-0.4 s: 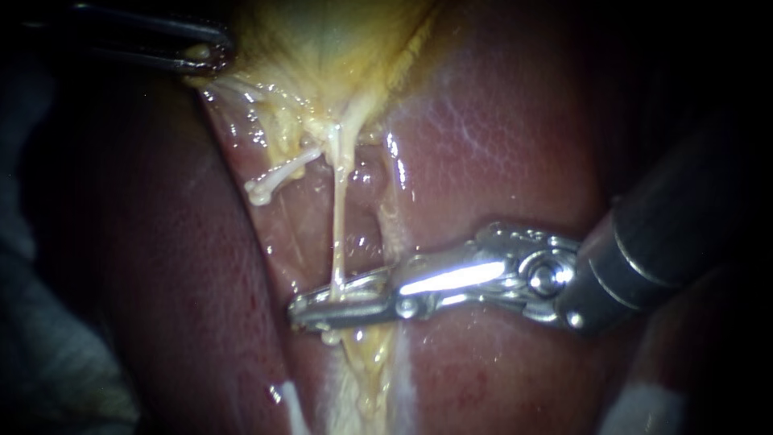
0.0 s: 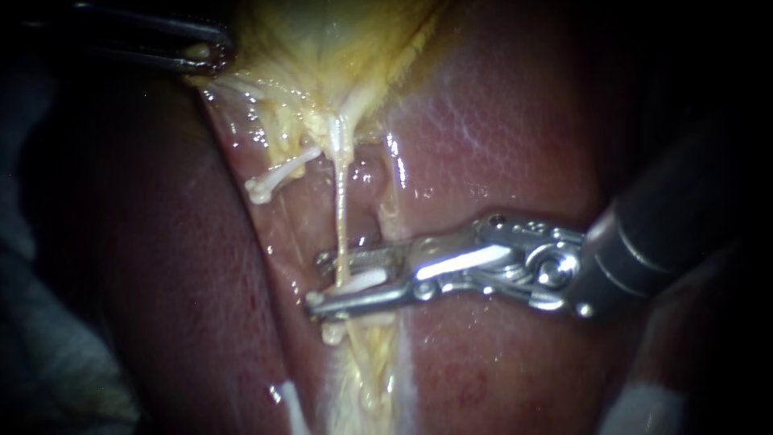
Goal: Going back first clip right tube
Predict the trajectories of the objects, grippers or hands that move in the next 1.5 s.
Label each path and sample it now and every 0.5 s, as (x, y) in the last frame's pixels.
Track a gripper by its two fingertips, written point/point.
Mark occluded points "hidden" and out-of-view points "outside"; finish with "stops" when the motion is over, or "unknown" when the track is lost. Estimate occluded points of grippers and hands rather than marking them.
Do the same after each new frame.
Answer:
white surgical clip: (348, 286) (437, 255) (365, 271) (373, 278)
thin pale tube: (343, 254) (423, 239) (360, 251) (369, 261)
left gripper: (228, 37)/(223, 64) (226, 36)/(221, 63) (221, 34)/(216, 60) (244, 50)/(237, 77)
right gripper: (318, 259)/(308, 312) (406, 205)/(397, 285) (437, 199)/(431, 279) (449, 207)/(447, 290)

